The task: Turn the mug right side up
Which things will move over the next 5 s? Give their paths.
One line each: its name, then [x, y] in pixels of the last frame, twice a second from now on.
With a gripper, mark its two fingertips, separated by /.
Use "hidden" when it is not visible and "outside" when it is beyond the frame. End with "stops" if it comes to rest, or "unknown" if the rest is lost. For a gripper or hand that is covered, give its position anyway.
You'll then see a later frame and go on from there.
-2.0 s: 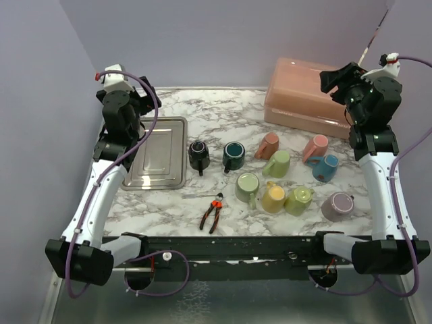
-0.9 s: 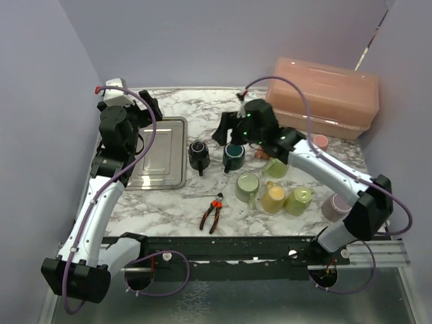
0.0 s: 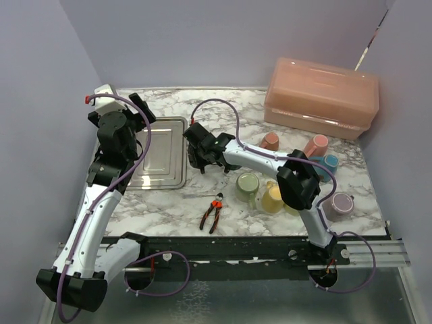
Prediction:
black mug with cream interior: [198, 155] [198, 153] [199, 151] [200, 139] [225, 91] [219, 75] [221, 62] [218, 69] [216, 74] stops
robot's left gripper: [118, 113]/[144, 102] [117, 114]/[144, 102] [121, 115]/[147, 105] [140, 111]/[167, 107] [178, 114]/[198, 117] [208, 113]/[219, 116] [213, 96]/[216, 104] [215, 94]/[213, 101] [211, 93]/[209, 96] [215, 96]/[213, 98] [216, 97]/[215, 97]
robot's right gripper: [199, 162]/[205, 160] [199, 161]/[205, 159] [202, 158]/[203, 158] [205, 147]/[206, 146] [230, 98]/[232, 97] [222, 89]/[223, 89] [220, 80]/[222, 79] [218, 86]/[219, 86] [217, 92]/[217, 92] [214, 95]/[215, 95] [215, 95]/[215, 95]

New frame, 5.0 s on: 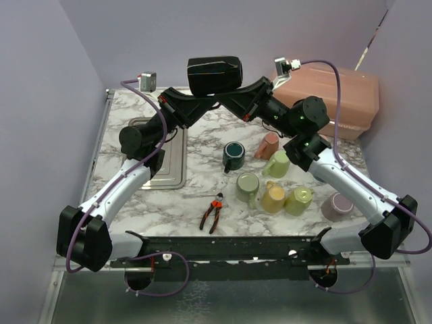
black mug with cream interior: [215, 77] [217, 78] [197, 83] [173, 93] [153, 116] [142, 124] [139, 120] [136, 119] stops
robot's left gripper: [216, 97]/[215, 97] [216, 96]/[216, 97] [206, 92]/[206, 92] [168, 115]/[170, 115] [147, 143]/[149, 142] [142, 133]/[144, 132] [134, 130]/[139, 129] [123, 132]/[135, 129] [116, 133]/[132, 128] [117, 131]/[129, 128] [109, 131]/[126, 125]
robot's right gripper: [215, 95]/[215, 95] [222, 92]/[228, 90] [234, 88]/[244, 89] [241, 96]/[254, 99] [243, 100]/[258, 103] [243, 98]/[257, 102] stops

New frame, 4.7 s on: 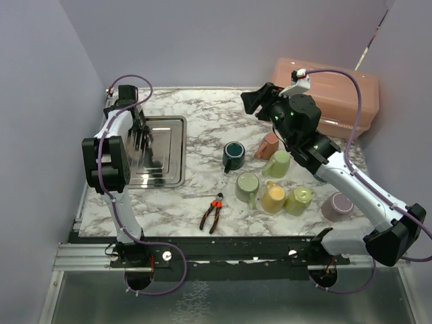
dark teal mug: [234, 156] [234, 156] [234, 156] [234, 156] [233, 155] [230, 152] [227, 149] [224, 142] [218, 131] [212, 119] [209, 112]
robot's left gripper: [113, 133]/[129, 129] [102, 124]/[122, 116] [138, 129]/[158, 123] [160, 141]/[180, 138] [158, 142]/[178, 138] [155, 143]/[175, 139] [154, 143]/[175, 138] [161, 144]/[182, 137] [188, 153]/[202, 141] [208, 140]/[213, 128] [211, 131]/[211, 123]
robot's right gripper: [243, 93]/[258, 96] [236, 103]/[252, 105] [228, 136]/[248, 136] [223, 165]/[242, 163] [227, 162]/[236, 162] [226, 158]/[233, 157] [228, 157]/[230, 156] [227, 149]/[228, 149] [222, 136]/[223, 136] [215, 128]/[215, 128] [213, 124]/[213, 125]

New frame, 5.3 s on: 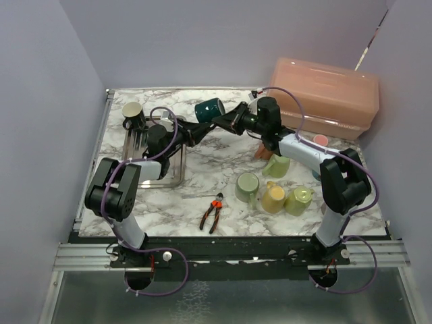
dark teal mug: [209, 111] [209, 104] [188, 94] [166, 121] [158, 124] [155, 124] stops
robot's left gripper: [210, 126]/[210, 124] [208, 117]/[208, 116] [186, 105]/[187, 104] [161, 128]/[163, 128] [152, 131]/[154, 131] [151, 130]/[152, 130] [147, 130]/[153, 130] [150, 131]/[155, 131] [150, 129]/[156, 129] [143, 128]/[158, 128] [141, 135]/[152, 133]
robot's right gripper: [213, 122]/[213, 123] [214, 114]/[218, 119] [222, 112]/[228, 118] [229, 116]/[237, 121] [232, 118]/[241, 122] [237, 114]/[246, 118] stops

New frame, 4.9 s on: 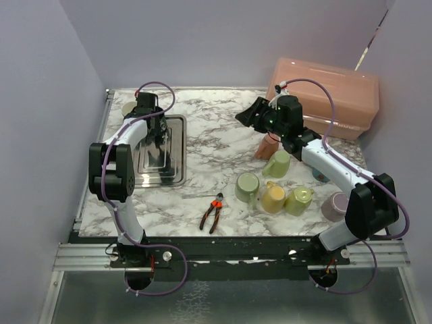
robot's left gripper: [141, 135]/[153, 133] [137, 130]/[145, 128] [133, 130]/[142, 128] [126, 127]/[141, 122] [151, 104]/[173, 100] [171, 86]/[192, 86] [159, 85]/[179, 84] [161, 86]/[181, 85] [166, 97]/[185, 96] [176, 105]/[195, 105] [193, 124]/[212, 123]
robot's right gripper: [237, 116]/[247, 120] [237, 116]/[247, 120] [237, 117]/[247, 120] [244, 119]/[256, 123] [265, 127]/[283, 132] [261, 135]/[276, 139] [257, 142]/[273, 147] [259, 145]/[265, 147] [258, 147]/[265, 148] [260, 144]/[265, 145] [266, 143]/[267, 143]

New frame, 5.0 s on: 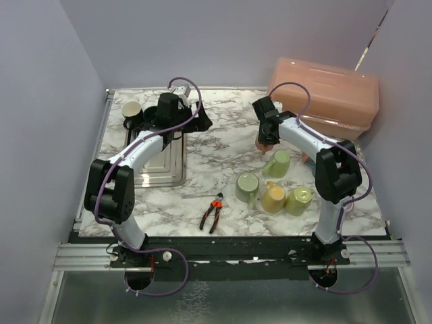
salmon floral mug: [266, 138] [256, 126] [244, 117] [241, 110] [235, 106] [224, 104] [213, 102] [190, 115] [180, 120] hidden hidden
robot's left gripper: [193, 124]/[212, 123] [211, 134]/[226, 127] [228, 140]/[239, 130] [235, 126]/[238, 119] [239, 121]/[239, 119] [238, 119]/[238, 118] [214, 114]/[215, 113] [188, 126]/[190, 126] [179, 132]/[181, 132] [176, 130]/[178, 130] [176, 125]/[179, 124]
robot's right gripper: [266, 143]/[267, 143] [258, 121]/[259, 122] [247, 124]/[248, 124] [244, 121]/[244, 121] [240, 118]/[240, 118] [239, 114]/[243, 120] [242, 119]/[251, 127] [244, 129]/[255, 136] [247, 140]/[260, 145] stops

